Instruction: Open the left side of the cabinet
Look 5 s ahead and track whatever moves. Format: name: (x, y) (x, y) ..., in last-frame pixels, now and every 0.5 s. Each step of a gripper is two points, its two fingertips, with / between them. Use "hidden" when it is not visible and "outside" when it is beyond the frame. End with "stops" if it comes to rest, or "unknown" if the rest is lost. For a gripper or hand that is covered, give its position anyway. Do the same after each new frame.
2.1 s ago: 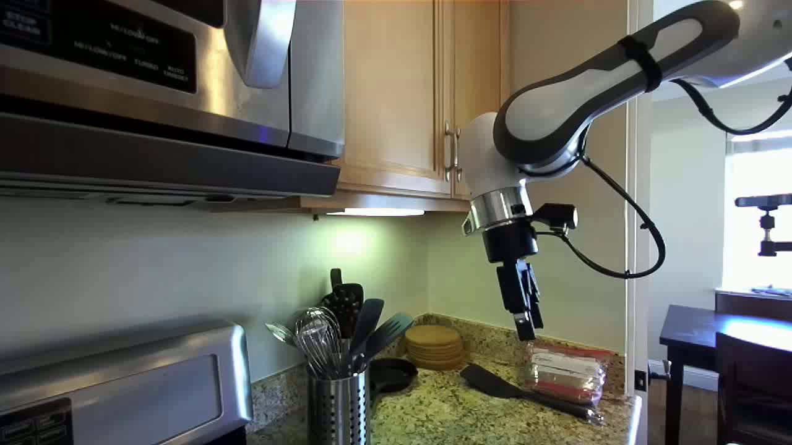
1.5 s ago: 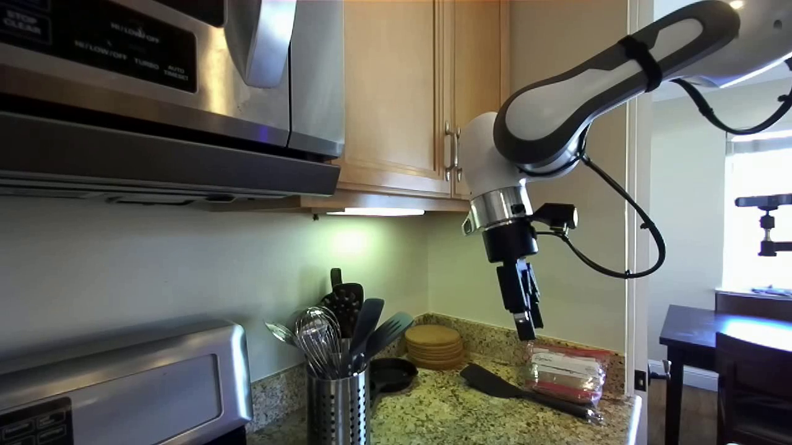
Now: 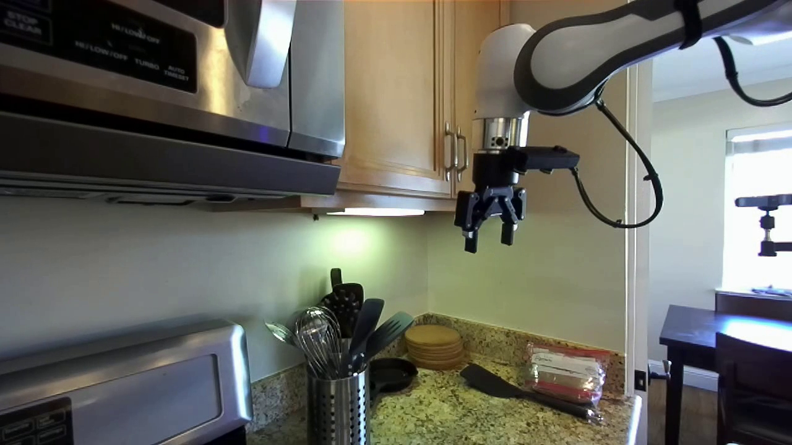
gripper: (505, 244)/(472, 251) (501, 243)/(463, 250) (500, 242)/(463, 249) (508, 226)/(478, 229) (509, 203)/(481, 201) (494, 179)/(466, 173) (484, 159)/(456, 150) (475, 146)/(447, 134) (460, 152)/(437, 143) (452, 159)/(438, 155) (454, 158)/(449, 157)

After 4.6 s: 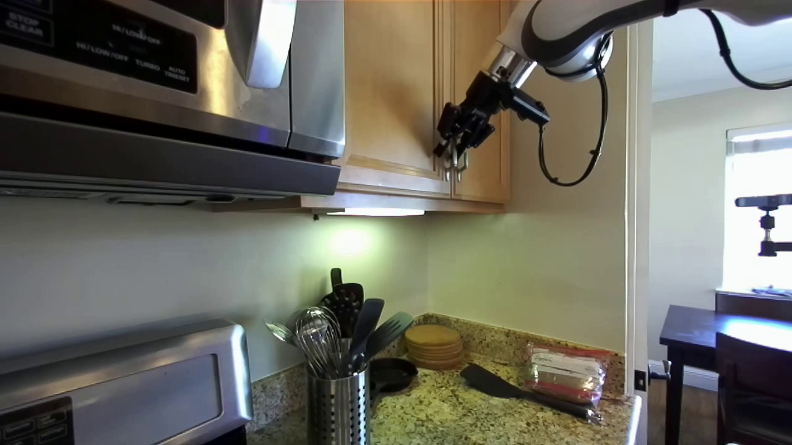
wooden cabinet door: (394, 95) (394, 95) (395, 95) (399, 95) (407, 95) (418, 95) (427, 94) (436, 94) (439, 94) (434, 94) (425, 94)
gripper: (452, 159)/(438, 155) (454, 158)/(450, 157) (454, 158)/(450, 158) (461, 156)/(456, 156) (478, 152)/(472, 152) (500, 146)/(493, 146) (514, 141)/(506, 141) (532, 132)/(525, 133) (538, 129)/(530, 130) (587, 99)/(562, 102) (628, 82)/(586, 89)

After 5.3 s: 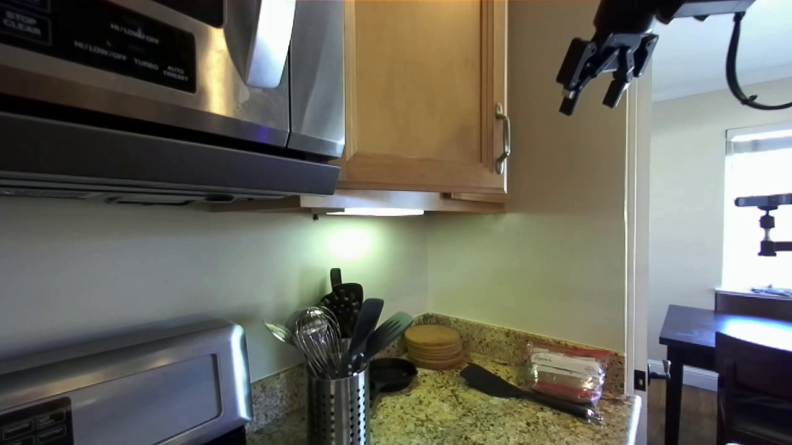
wooden cabinet door: (423, 95) (420, 95) (415, 95) (412, 95) (413, 95) (415, 95) (422, 95) (438, 94) (450, 92) (461, 90) (468, 87)
gripper: (605, 105)/(566, 112) (570, 135)/(533, 141) (559, 168)/(525, 173) (515, 192)/(486, 194) (498, 182)/(471, 181) (505, 178)/(481, 177) (520, 168)/(500, 167) (521, 157)/(506, 155) (507, 146)/(500, 140) (520, 153)/(514, 150) (556, 199)/(543, 206)

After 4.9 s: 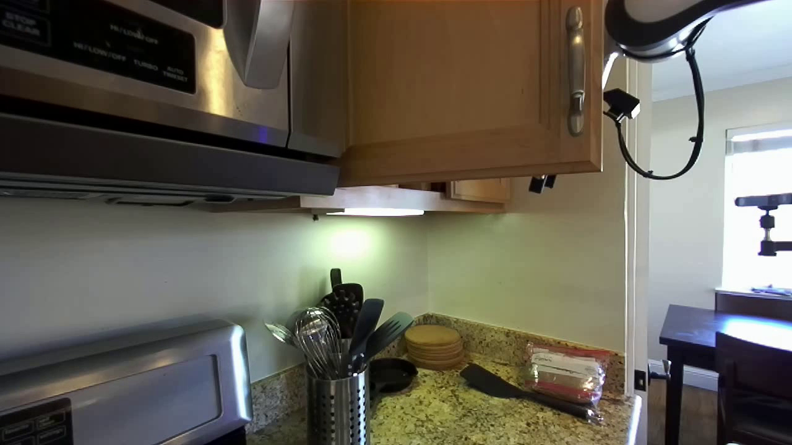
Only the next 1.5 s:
gripper: (546, 186)/(535, 191) (573, 229)/(556, 239) (582, 246)/(557, 258) (583, 247)/(557, 259)

